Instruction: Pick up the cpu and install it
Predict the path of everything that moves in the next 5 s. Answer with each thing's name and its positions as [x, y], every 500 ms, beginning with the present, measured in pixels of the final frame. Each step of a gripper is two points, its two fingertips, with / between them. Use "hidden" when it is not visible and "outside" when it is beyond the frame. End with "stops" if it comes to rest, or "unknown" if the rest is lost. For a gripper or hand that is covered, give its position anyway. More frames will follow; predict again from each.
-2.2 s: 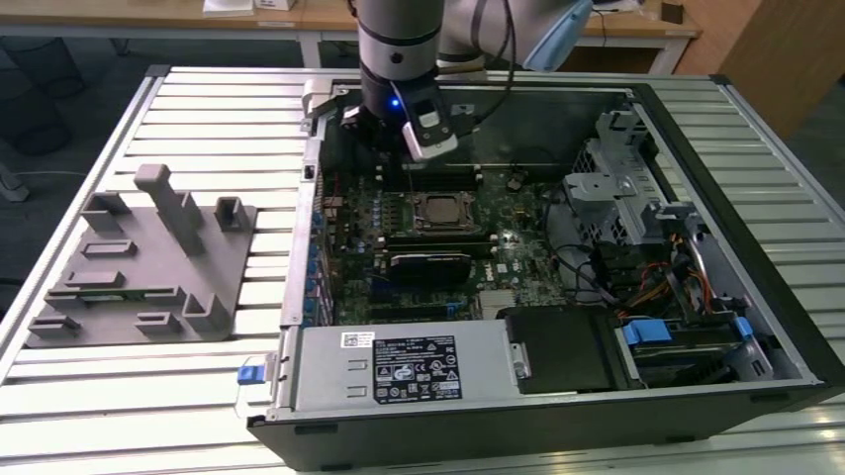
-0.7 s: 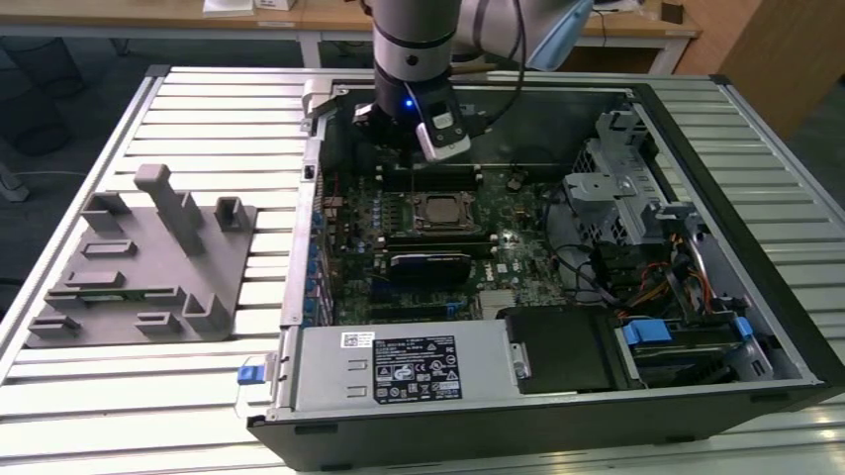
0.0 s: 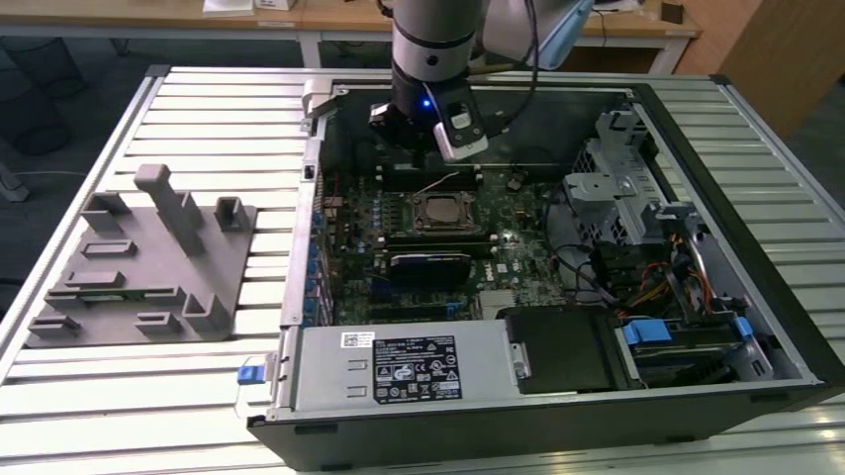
gripper: [418, 170]/[418, 170] [419, 170]/[418, 170] [422, 172]/[421, 172] [427, 174]/[426, 174] [432, 176]/[431, 176] [435, 178]/[435, 178] [438, 180]/[437, 180] [438, 184]/[437, 184] stops

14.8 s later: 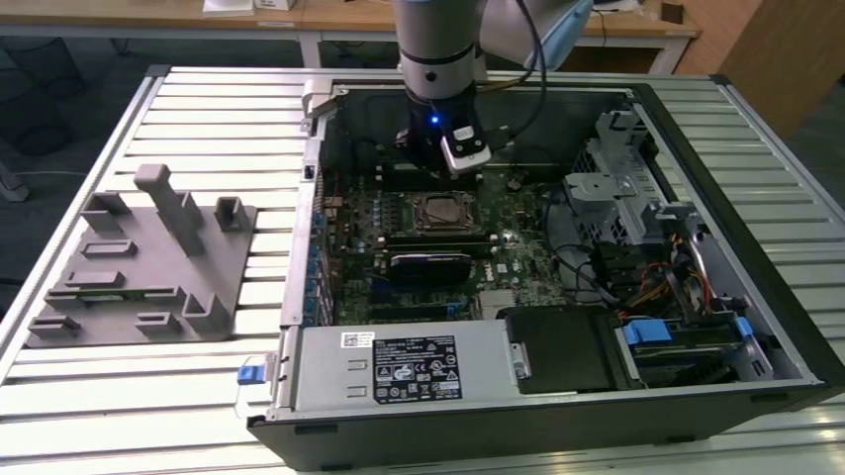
gripper: [446, 192]/[446, 192] [445, 200]/[445, 199] [444, 205]/[444, 205] [444, 206]/[444, 206] [445, 209]/[444, 209] [443, 211]/[442, 211] [441, 212]/[441, 212] [442, 212]/[442, 212] [443, 212]/[443, 212] [444, 207]/[444, 207] [444, 204]/[444, 204]

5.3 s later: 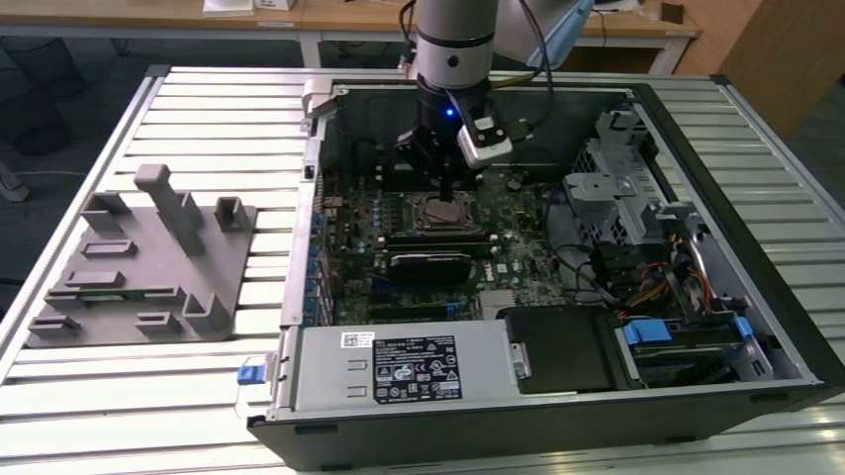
gripper: [444, 203]/[444, 203] [444, 203]/[444, 203] [445, 204]/[444, 204] [445, 208]/[445, 208] [446, 213]/[445, 213] [447, 219]/[446, 219] [448, 224]/[447, 224] [446, 225]/[445, 225] [440, 226]/[439, 226] [432, 230]/[432, 230] [428, 233]/[427, 233]

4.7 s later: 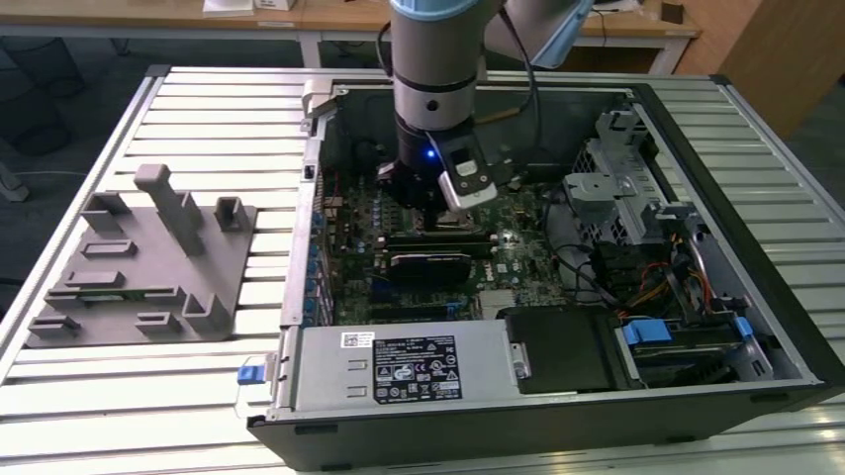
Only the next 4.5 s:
gripper: [430, 232]/[429, 232] [426, 234]/[426, 234] [424, 235]/[423, 235] [421, 234]/[420, 234] [419, 236]/[418, 236] [417, 236]/[417, 236] stops

